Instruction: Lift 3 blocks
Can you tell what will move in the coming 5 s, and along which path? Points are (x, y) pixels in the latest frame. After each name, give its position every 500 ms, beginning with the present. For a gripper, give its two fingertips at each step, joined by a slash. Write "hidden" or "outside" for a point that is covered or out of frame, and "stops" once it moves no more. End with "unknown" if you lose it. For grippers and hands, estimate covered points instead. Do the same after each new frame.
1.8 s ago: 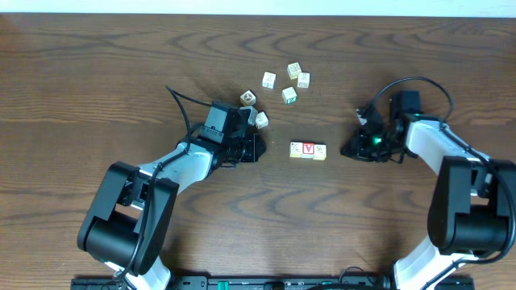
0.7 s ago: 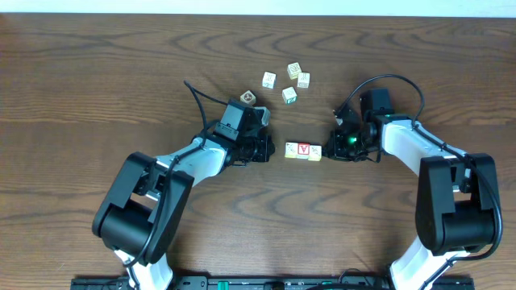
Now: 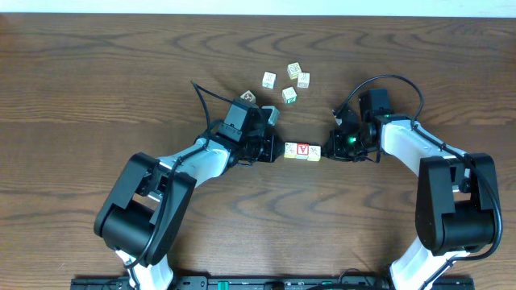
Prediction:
robot's right gripper: (321, 153)/(321, 153) (321, 153)/(321, 153) (321, 153)/(321, 153) (322, 153)/(322, 153) (322, 152)/(322, 152) (320, 150)/(320, 150) (319, 149)/(319, 149) (319, 145)/(319, 145) (319, 146)/(319, 146) (318, 146)/(318, 146) (314, 143)/(314, 143)

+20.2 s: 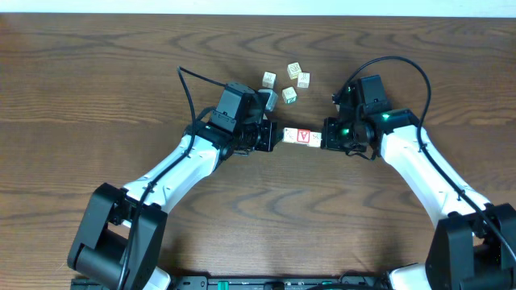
cream and yellow picture block: (290, 135) (291, 137) (291, 138) (290, 141) (288, 143) (288, 145) (288, 145) (289, 149) (289, 154) stops
red letter V block: (303, 137) (303, 138) (304, 140) (303, 142) (301, 144) (300, 145) (301, 146) (301, 148) (300, 150) (301, 153) (300, 155)
cream picture block: (315, 139) (315, 141) (315, 142) (314, 144) (313, 145) (312, 146) (312, 148) (312, 148) (311, 148) (312, 152) (311, 155)
robot's left gripper: (283, 136)/(284, 136) (285, 138)/(286, 138) (285, 139)/(286, 139) (283, 141)/(284, 141) (281, 146)/(282, 146) (280, 145)/(281, 145) (282, 146)/(283, 146) (282, 152)/(283, 152) (283, 157)/(284, 157) stops
robot's right gripper: (320, 139)/(320, 139) (321, 141)/(321, 141) (321, 141)/(321, 141) (319, 144)/(319, 144) (319, 143)/(319, 143) (318, 145)/(318, 145) (318, 147)/(318, 147) (319, 147)/(319, 147) (318, 143)/(318, 143) (320, 151)/(320, 151) (317, 156)/(317, 156)

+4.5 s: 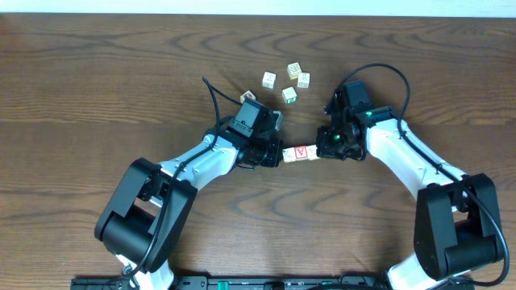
red letter V block: (301, 153) (300, 155) (299, 157) (298, 159) (297, 160) stops
cream picture block: (312, 152) (311, 155) (310, 158) (309, 160) (308, 163) stops
robot's left gripper: (283, 157)/(284, 157) (280, 156)/(281, 156) (279, 156)/(280, 156) (279, 158)/(280, 158) (278, 159)/(279, 159) (276, 162)/(277, 162) (273, 161)/(275, 161) (247, 142)/(248, 142) (171, 87)/(176, 87) (137, 115)/(161, 115) (129, 115)/(169, 116)
robot's right gripper: (320, 151)/(320, 151) (317, 156)/(317, 156) (316, 159)/(316, 159) (317, 159)/(317, 159) (316, 163)/(316, 163) (315, 165)/(315, 165) (319, 164)/(319, 164) (337, 138)/(337, 138) (371, 43)/(389, 42) (364, 47)/(407, 44) (363, 60)/(405, 57)

